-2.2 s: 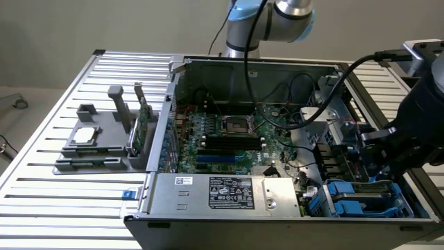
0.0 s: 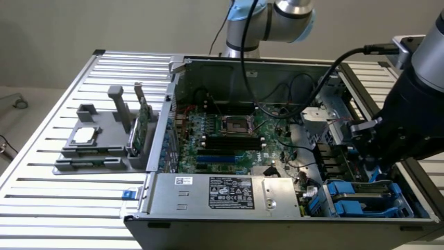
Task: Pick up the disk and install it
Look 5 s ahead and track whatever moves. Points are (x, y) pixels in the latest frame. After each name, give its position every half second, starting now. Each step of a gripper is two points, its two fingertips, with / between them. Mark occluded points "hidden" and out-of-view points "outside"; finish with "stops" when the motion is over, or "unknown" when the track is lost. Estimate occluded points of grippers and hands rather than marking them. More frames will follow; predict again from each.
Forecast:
gripper: (380, 165)/(368, 165) (383, 168)/(371, 167) (383, 168)/(371, 168) (383, 168)/(371, 167) (382, 166)/(370, 165) (381, 164)/(369, 163) (379, 162)/(370, 161) (377, 161)/(372, 160) (376, 161)/(371, 160) stops

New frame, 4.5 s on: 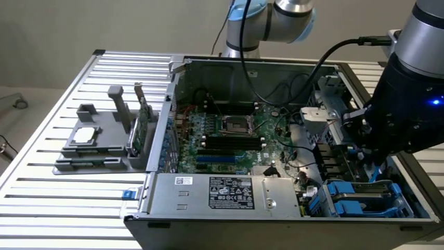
gripper: (374, 160)/(369, 160) (373, 159)/(368, 159) (374, 159)/(369, 159) (376, 164)/(371, 163) (381, 171)/(375, 170) (384, 177)/(379, 176) (386, 181)/(381, 181) (380, 184)/(374, 183) (376, 184)/(371, 183) (380, 184)/(366, 182) (381, 184)/(364, 182)

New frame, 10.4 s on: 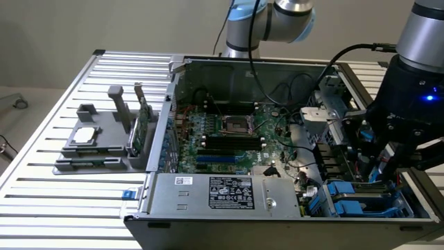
gripper: (384, 177)/(367, 172) (390, 178)/(373, 173) (392, 182)/(375, 176) (392, 183)/(375, 177) (393, 184)/(376, 178) (400, 186)/(383, 180) (406, 189)/(389, 183) (407, 190)/(390, 184) (405, 189)/(388, 182) (402, 187)/(385, 180) (400, 185)/(383, 178)

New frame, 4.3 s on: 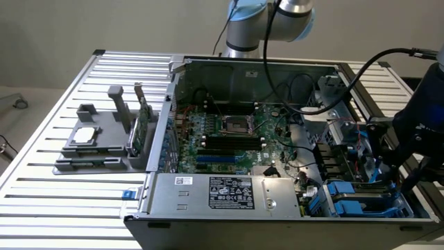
gripper: (403, 188)/(386, 181) (400, 186)/(384, 178) (400, 186)/(384, 178) (403, 189)/(387, 181) (405, 192)/(389, 184) (405, 194)/(388, 185) (403, 194)/(387, 185) (401, 195)/(385, 186) stops

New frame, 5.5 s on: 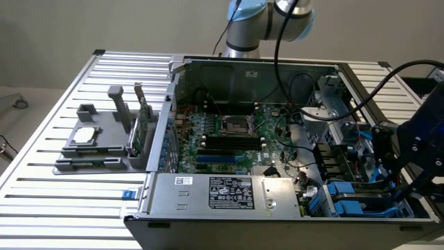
gripper: (399, 196)/(385, 186) (398, 196)/(384, 185) (399, 196)/(386, 185) (401, 197)/(387, 186) (401, 198)/(388, 187) (396, 195)/(392, 191) (396, 196)/(391, 193) (394, 196)/(390, 192) (393, 196)/(389, 192) (389, 196)/(385, 192) (386, 196)/(382, 192)

